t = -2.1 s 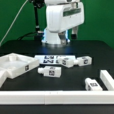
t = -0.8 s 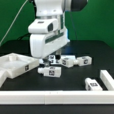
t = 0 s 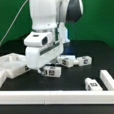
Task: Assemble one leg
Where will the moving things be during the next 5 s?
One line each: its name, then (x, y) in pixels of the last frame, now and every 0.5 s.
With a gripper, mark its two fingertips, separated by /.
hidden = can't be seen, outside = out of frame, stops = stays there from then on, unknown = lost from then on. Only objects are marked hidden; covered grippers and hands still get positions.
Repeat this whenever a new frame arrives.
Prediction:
white table leg with tags: (50, 71) (50, 71) (50, 58) (50, 55) (49, 59) (48, 61) stops
gripper: (44, 75)/(52, 69) (46, 71)/(50, 68) (45, 52)/(50, 51) (45, 53)/(51, 52) (44, 61)/(49, 59) (42, 61)/(50, 59) (42, 47)/(55, 44) (69, 54)/(84, 51) (77, 58)/(94, 56) (78, 64)/(97, 61) (82, 72)/(102, 68)

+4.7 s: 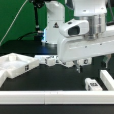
white table leg with tags: (93, 86) (93, 86) (93, 86) (91, 83) (92, 68) (98, 63) (100, 59) (101, 62) (101, 64) stops
gripper: (82, 71)/(101, 67) (81, 75)/(100, 71) (81, 88)/(100, 84) (85, 89)/(94, 87) (89, 66)/(97, 65) (93, 63)/(101, 62) (98, 56)/(105, 56) (99, 62)/(106, 62) (97, 63)/(108, 63) (81, 51)/(98, 50) (72, 50)/(89, 49)

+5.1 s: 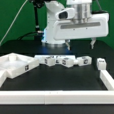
white square tabletop: (13, 64) (13, 64) (13, 64) (13, 64) (13, 64) (13, 64) (13, 64) (13, 64) (14, 64) (18, 57) (44, 62)
gripper: (72, 50)/(89, 49) (49, 48)/(65, 45) (38, 50)/(55, 46) (19, 53)/(35, 49) (12, 58)/(28, 53) outside/(4, 61) outside/(3, 63) outside/(1, 68) outside outside (19, 63)/(20, 62)

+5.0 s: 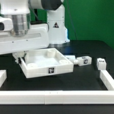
white square tabletop: (44, 62) (53, 72) (60, 78) (73, 82) (84, 82) stops
gripper: (19, 63)/(20, 62) (30, 75)/(32, 75) (31, 76)/(33, 76) (47, 81)/(49, 81) (57, 82)/(59, 82) (54, 82)/(62, 82) (66, 67)/(85, 67) (69, 65)/(89, 65) (84, 57)/(103, 57) (90, 56)/(107, 58) (94, 56)/(111, 57)

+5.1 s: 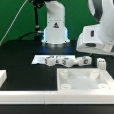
white table leg with tags: (102, 64) (102, 64) (102, 64) (102, 64) (102, 64) (103, 63) (100, 46) (100, 48) (100, 49) (101, 52) (103, 58)
gripper: (94, 56)/(111, 58) (96, 60)/(113, 61) (94, 63)/(111, 64) (96, 64)/(112, 65) (96, 64)/(112, 65) (101, 63)/(108, 63) (96, 46)/(104, 46) (98, 48)/(106, 47) (95, 43)/(104, 42) (95, 46)/(104, 45) (95, 50)/(105, 50)

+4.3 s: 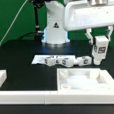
white table leg with tags: (100, 50) (102, 56) (104, 62) (106, 68) (106, 72) (106, 75) (106, 75) (106, 75) (105, 75) (104, 75) (102, 75)
gripper: (95, 44)/(104, 43) (95, 50)/(105, 50) (98, 54)/(107, 53) (101, 61)/(110, 60) (100, 66)/(109, 65) (100, 69)/(110, 68) (98, 70)/(113, 68) (99, 69)/outside (96, 71)/outside (99, 70)/(109, 69) (101, 70)/(110, 71)

